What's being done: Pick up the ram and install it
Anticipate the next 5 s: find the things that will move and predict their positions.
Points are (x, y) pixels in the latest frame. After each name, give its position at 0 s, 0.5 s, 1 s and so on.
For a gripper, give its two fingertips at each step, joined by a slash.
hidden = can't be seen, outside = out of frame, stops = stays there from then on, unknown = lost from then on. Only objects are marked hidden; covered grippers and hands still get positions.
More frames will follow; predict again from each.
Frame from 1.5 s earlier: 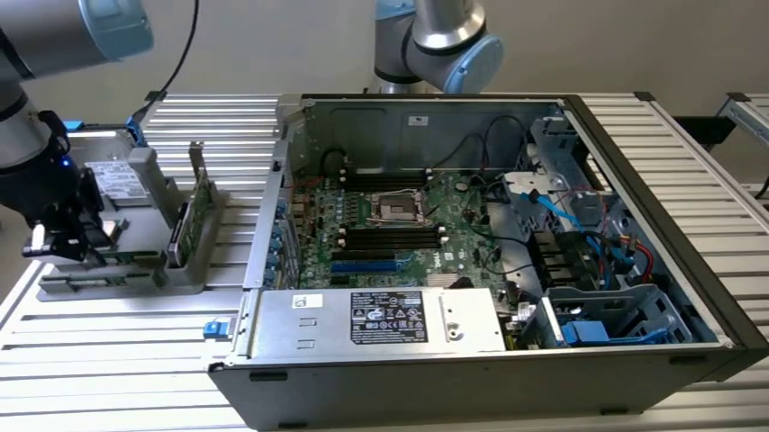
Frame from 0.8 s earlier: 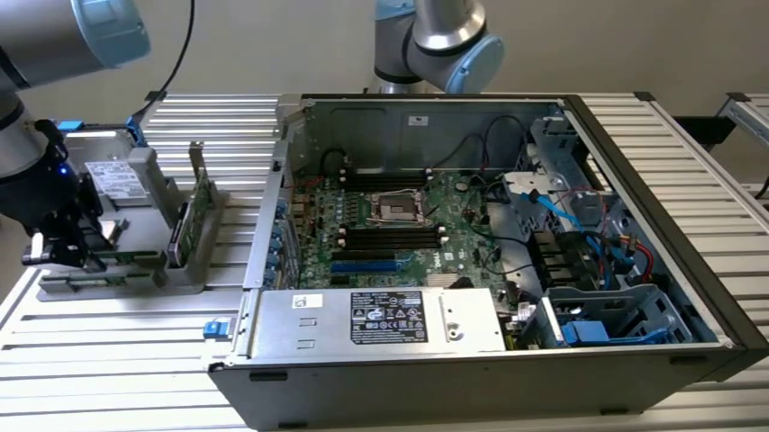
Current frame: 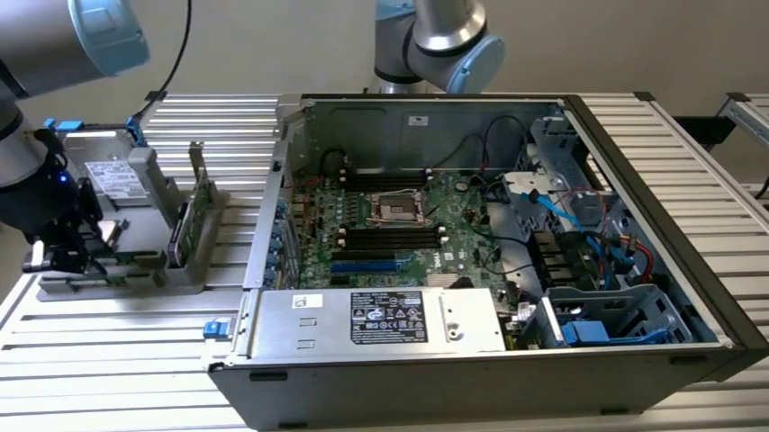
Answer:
gripper: (102, 254)/(96, 274) (101, 258)/(95, 277) (101, 261)/(96, 281) (103, 263)/(97, 283) (105, 265)/(100, 285) (108, 267)/(103, 286) stops

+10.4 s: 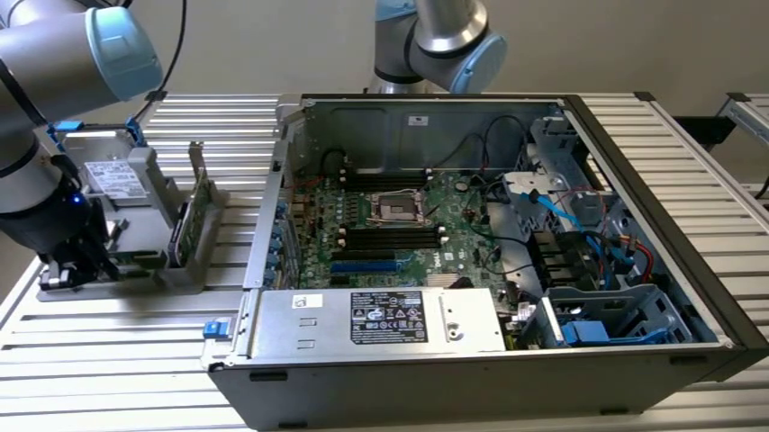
green RAM stick: (96, 277) (95, 275) (93, 272) (90, 269) (87, 265) (81, 259) (79, 252) (81, 243) (83, 234) (85, 225) (87, 216)
gripper: (107, 274)/(106, 277) (105, 272)/(104, 274) (103, 270)/(102, 272) (100, 267)/(100, 269) (96, 262)/(96, 265) (91, 256)/(90, 258) (88, 248)/(87, 251) (84, 237)/(83, 240) (83, 228)/(82, 230) (90, 220)/(89, 223) (101, 213)/(100, 216)

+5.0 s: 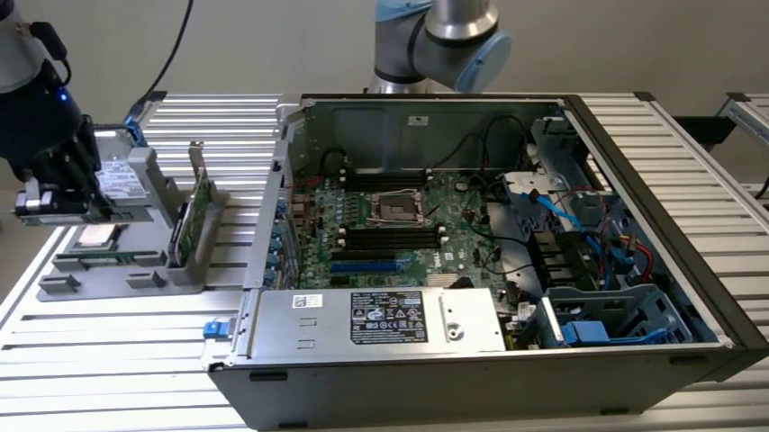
green RAM stick: (87, 216) (97, 212) (107, 208) (117, 205) (124, 202) (130, 200) (137, 198) (143, 196) (150, 193) (159, 189) (169, 185)
gripper: (101, 213)/(100, 216) (118, 211)/(118, 213) (133, 209)/(132, 212) (138, 204)/(138, 206) (141, 200)/(140, 203) (146, 198)/(145, 201) (149, 193)/(149, 196) (157, 192)/(156, 194) (167, 190)/(166, 193) (176, 186)/(175, 189) (185, 181)/(185, 184)

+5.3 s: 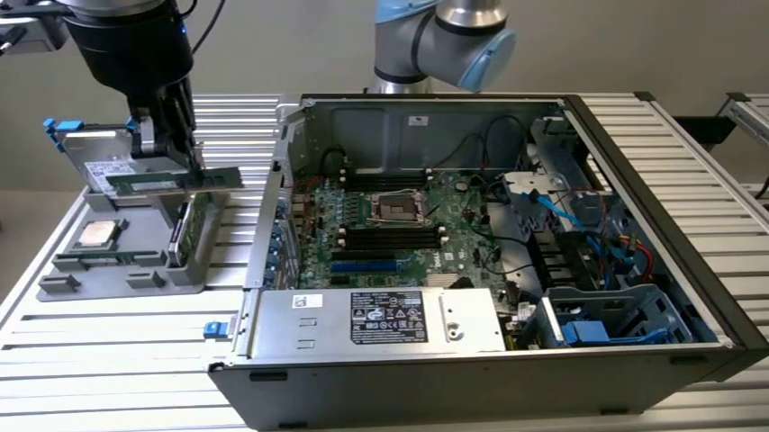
green RAM stick: (174, 182) (190, 178) (206, 176) (224, 173) (244, 171) (264, 169) (287, 168) (308, 167) (328, 167) (348, 167) (368, 167)
gripper: (193, 179)/(192, 181) (206, 176)/(206, 178) (223, 173)/(223, 176) (241, 171)/(241, 173) (261, 169)/(261, 171) (282, 167)/(282, 169) (304, 166)/(304, 168) (326, 165)/(326, 167) (347, 165)/(348, 167) (369, 164)/(369, 166) (387, 164)/(388, 167)

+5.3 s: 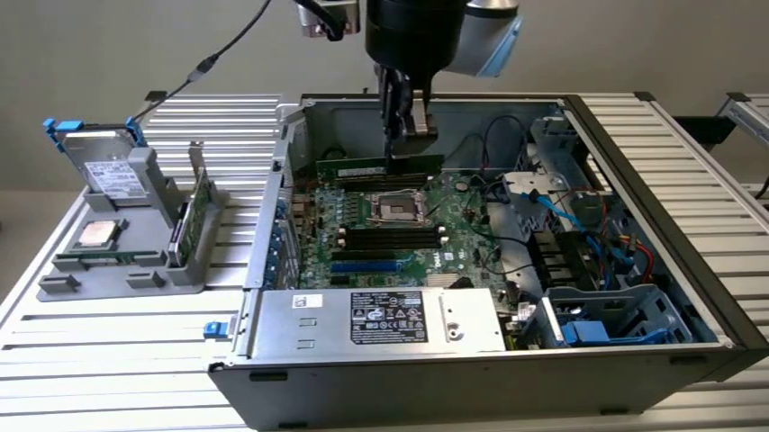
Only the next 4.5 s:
green RAM stick: (380, 167) (389, 171) (399, 176) (409, 180) (411, 183) (410, 185) (408, 187) stops
gripper: (395, 166)/(395, 168) (405, 169)/(406, 171) (416, 173)/(417, 175) (423, 178)/(424, 180) (424, 181)/(425, 183) (423, 184)/(423, 185) (420, 185)/(421, 187) stops

